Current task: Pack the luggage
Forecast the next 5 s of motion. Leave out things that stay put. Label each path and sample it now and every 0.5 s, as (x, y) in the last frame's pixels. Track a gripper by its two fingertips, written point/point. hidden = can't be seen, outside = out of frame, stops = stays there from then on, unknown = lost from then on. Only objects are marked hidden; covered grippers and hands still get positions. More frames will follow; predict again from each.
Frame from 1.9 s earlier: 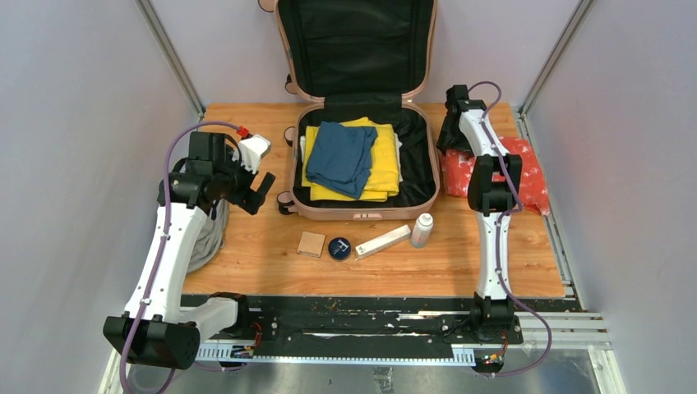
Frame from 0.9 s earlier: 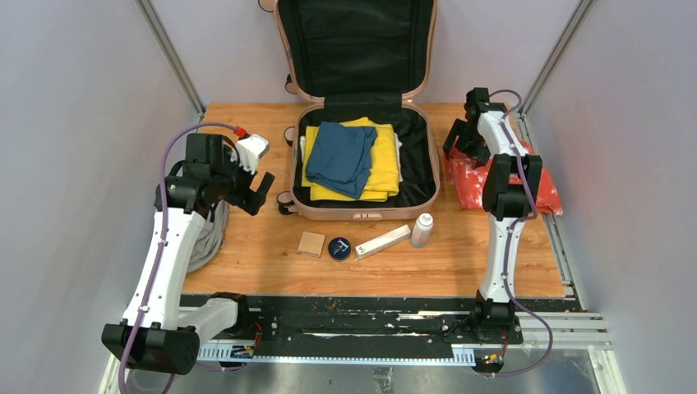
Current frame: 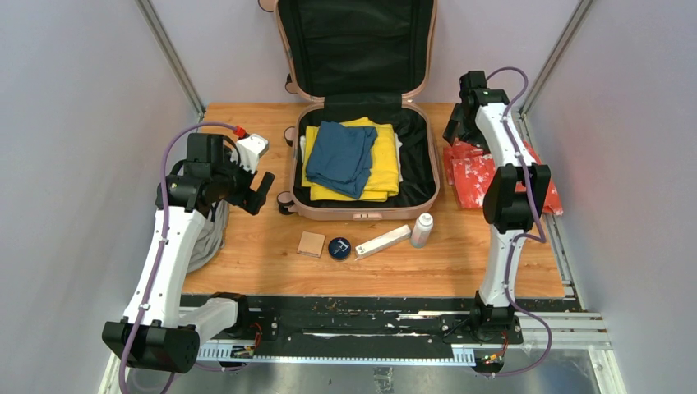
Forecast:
red and white patterned garment: (500, 176) (502, 176) (502, 176) (503, 176) (498, 173) (488, 167) (478, 161) stops
robot's right gripper: (454, 145)/(483, 155) (447, 165)/(473, 175) (446, 166)/(472, 175) (454, 169)/(470, 174) (462, 171)/(464, 172) (458, 154)/(460, 157) (450, 126)/(452, 129) (448, 147)/(468, 167) (497, 140)/(519, 159) (491, 151)/(512, 168) (497, 143)/(519, 159)

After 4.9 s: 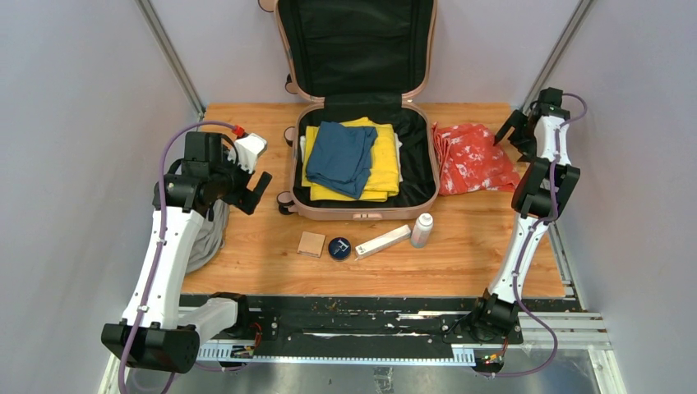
red and white patterned garment: (475, 161) (475, 161) (473, 164) (473, 164) (466, 160) (424, 133) (383, 107) (332, 132) (349, 152) stops
robot's right gripper: (496, 145)/(518, 161) (489, 140)/(508, 155) (479, 153)/(491, 166) (479, 156)/(486, 166) (484, 164)/(484, 165) (503, 101)/(504, 104) (398, 83)/(401, 84) (338, 109)/(341, 110) (382, 150)/(384, 151) (377, 151)/(383, 157) (388, 125)/(399, 130)

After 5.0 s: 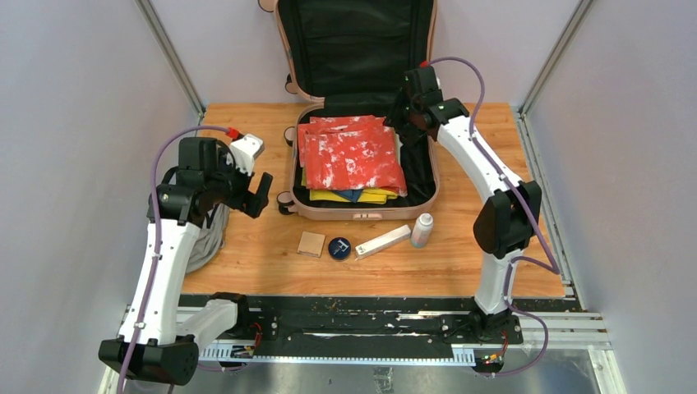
robot's left gripper: (239, 184)/(268, 201) (243, 183)/(272, 199) (241, 183)/(270, 199) (240, 184)/(269, 200) (238, 184)/(267, 200) (239, 184)/(268, 200) (256, 175)/(283, 191) (304, 151)/(326, 169) (300, 149)/(321, 168) (295, 142)/(317, 163) (242, 119)/(275, 139)
robot's right gripper: (384, 124)/(394, 128) (311, 145)/(314, 147) (312, 134)/(317, 139) (309, 130)/(313, 135) (326, 128)/(332, 134) (332, 112)/(347, 123) (394, 143)/(400, 149) (400, 150)/(407, 157) (380, 138)/(387, 144) (372, 141)/(391, 154) (414, 172)/(446, 179)

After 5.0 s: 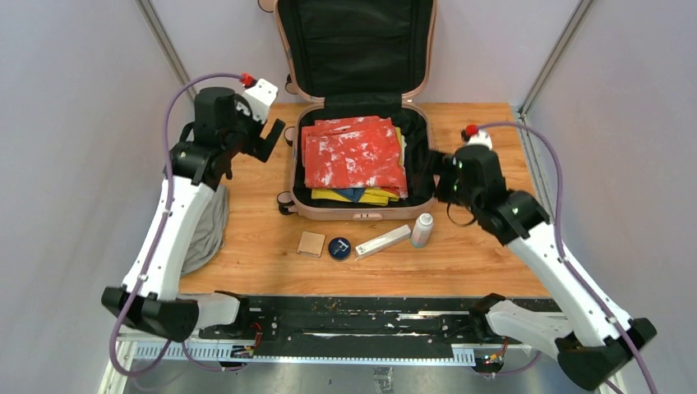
white bottle: (421, 230) (425, 217) (430, 197) (436, 177) (419, 165) (415, 158) stops
robot's left gripper: (240, 120)/(272, 140) (237, 160)/(268, 181) (239, 169)/(269, 190) (242, 169)/(271, 190) (239, 170)/(269, 191) (242, 171)/(271, 192) (242, 172)/(271, 194) (243, 176)/(272, 197) (241, 178)/(270, 200) (238, 183)/(267, 205) (239, 183)/(267, 206)
robot's right gripper: (414, 178)/(447, 184) (417, 231)/(448, 230) (414, 220)/(430, 219) (435, 165)/(452, 165) (412, 152)/(428, 151) (407, 141)/(421, 140) (403, 145)/(425, 145) (392, 161)/(422, 159) (386, 253)/(416, 256) (366, 238)/(390, 244) (374, 246)/(392, 251)

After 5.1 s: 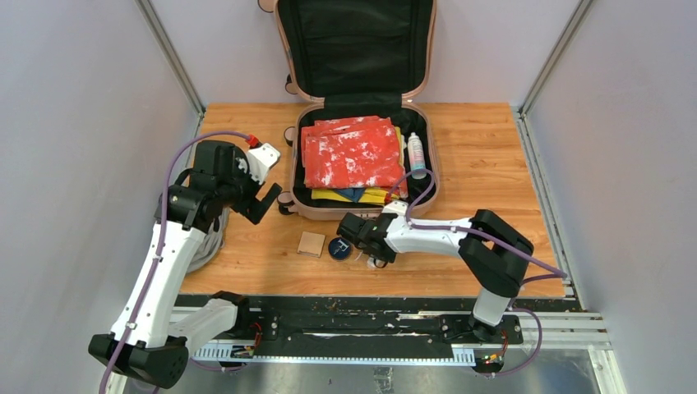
long white box: (381, 244) (401, 204) (421, 165) (412, 151) (406, 142) stops
round dark blue tin: (339, 248) (339, 248) (339, 248) (339, 248) (339, 248) (339, 248) hidden hidden hidden hidden (415, 185)
robot's right gripper: (378, 248)/(389, 251) (397, 249)/(398, 249) (421, 170)/(423, 170) (407, 147)/(408, 147) (399, 144)/(419, 141) (358, 180)/(390, 170) (324, 269)/(349, 248) (329, 263)/(354, 244) (325, 252)/(348, 239) (335, 241)/(355, 230) (399, 166)/(421, 167)

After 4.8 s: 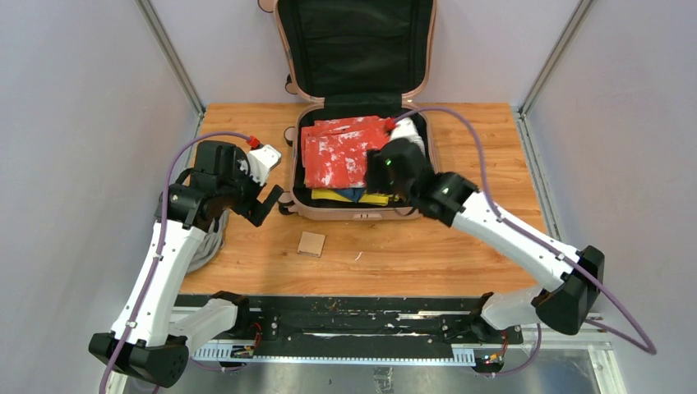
robot's left gripper: (243, 187)/(271, 210) (243, 187)/(271, 210) (243, 187)/(270, 209) (244, 187)/(272, 208) (234, 180)/(264, 195) stops
robot's right gripper: (366, 178)/(390, 174) (411, 178)/(432, 180) (404, 180)/(432, 182) (357, 188)/(389, 180) (305, 268)/(325, 242) (299, 257)/(316, 232) (297, 256)/(314, 232) (295, 263)/(314, 241) (299, 265)/(320, 246) (293, 262)/(315, 243) (295, 257)/(310, 246)

